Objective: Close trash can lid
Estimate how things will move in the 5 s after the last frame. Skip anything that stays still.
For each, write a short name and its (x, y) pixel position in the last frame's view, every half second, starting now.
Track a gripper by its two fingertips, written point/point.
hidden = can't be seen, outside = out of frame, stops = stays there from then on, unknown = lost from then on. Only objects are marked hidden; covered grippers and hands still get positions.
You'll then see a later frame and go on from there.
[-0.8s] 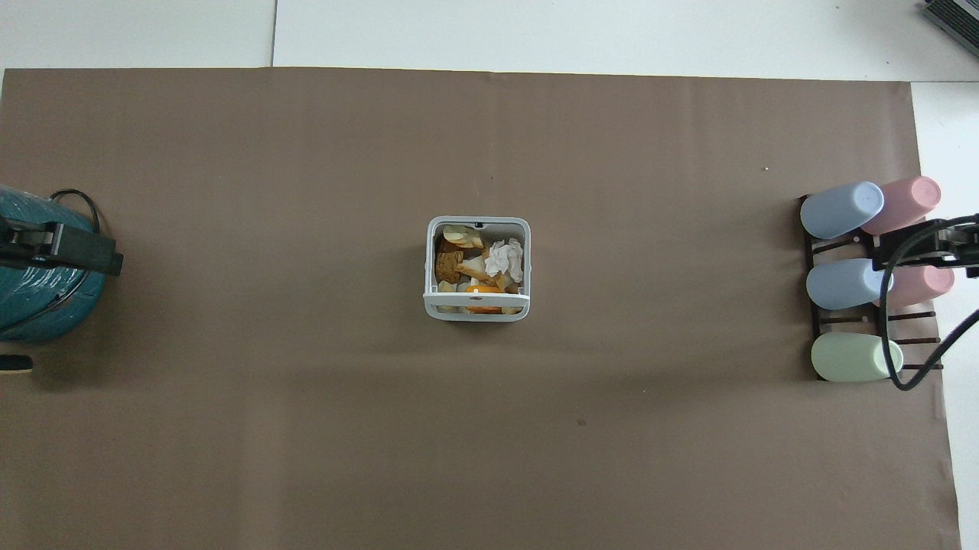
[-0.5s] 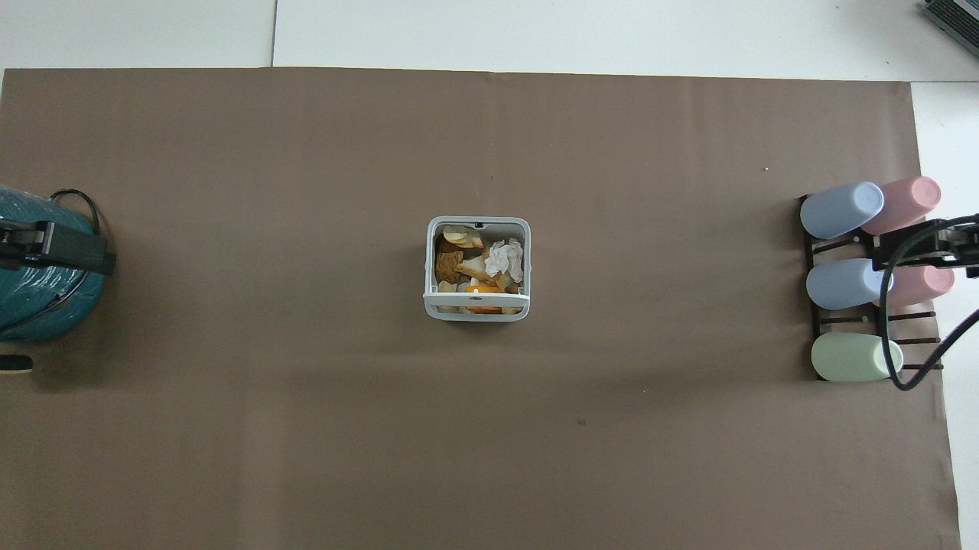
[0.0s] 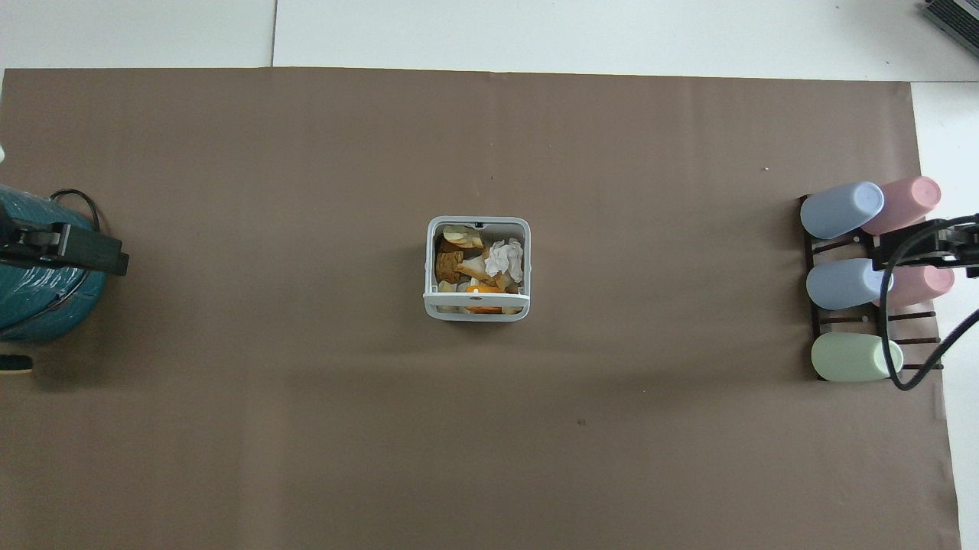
white trash can lid: (477, 302) (477, 302) (477, 302) (477, 302) (477, 302) (477, 293) (478, 275) stops
robot's left gripper: (118, 263)/(29, 258) (207, 282)/(162, 272) (298, 320)/(297, 319) (401, 336)/(400, 336) (465, 327)/(464, 327) (484, 293)/(483, 293) (476, 244)/(476, 244) (474, 226)/(474, 226) (476, 223)/(476, 223) (469, 233)/(467, 232) (387, 239)/(377, 237)

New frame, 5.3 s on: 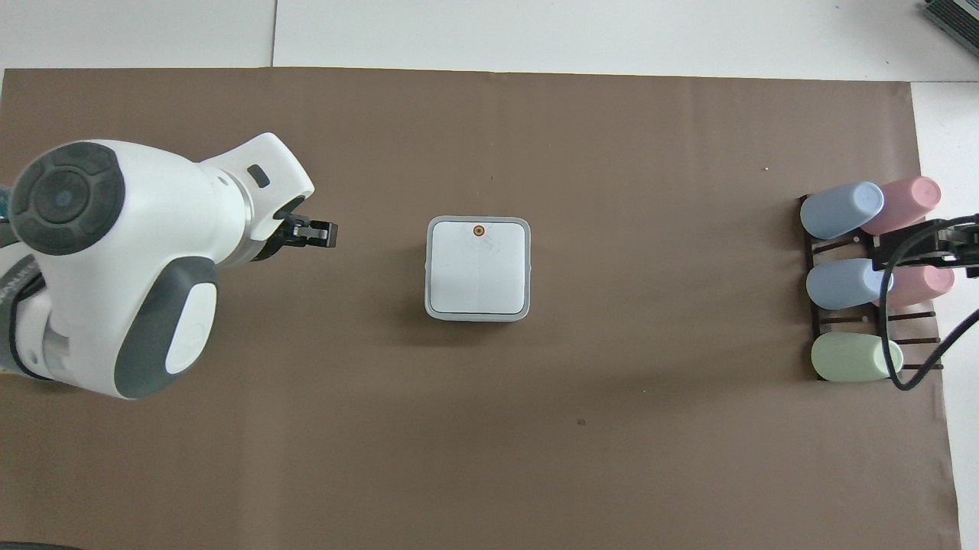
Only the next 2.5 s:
robot's left gripper: (325, 233)/(286, 228) (202, 234)/(127, 228) (103, 248)/(15, 241) (79, 258)/outside (81, 267)/outside (85, 270)/outside

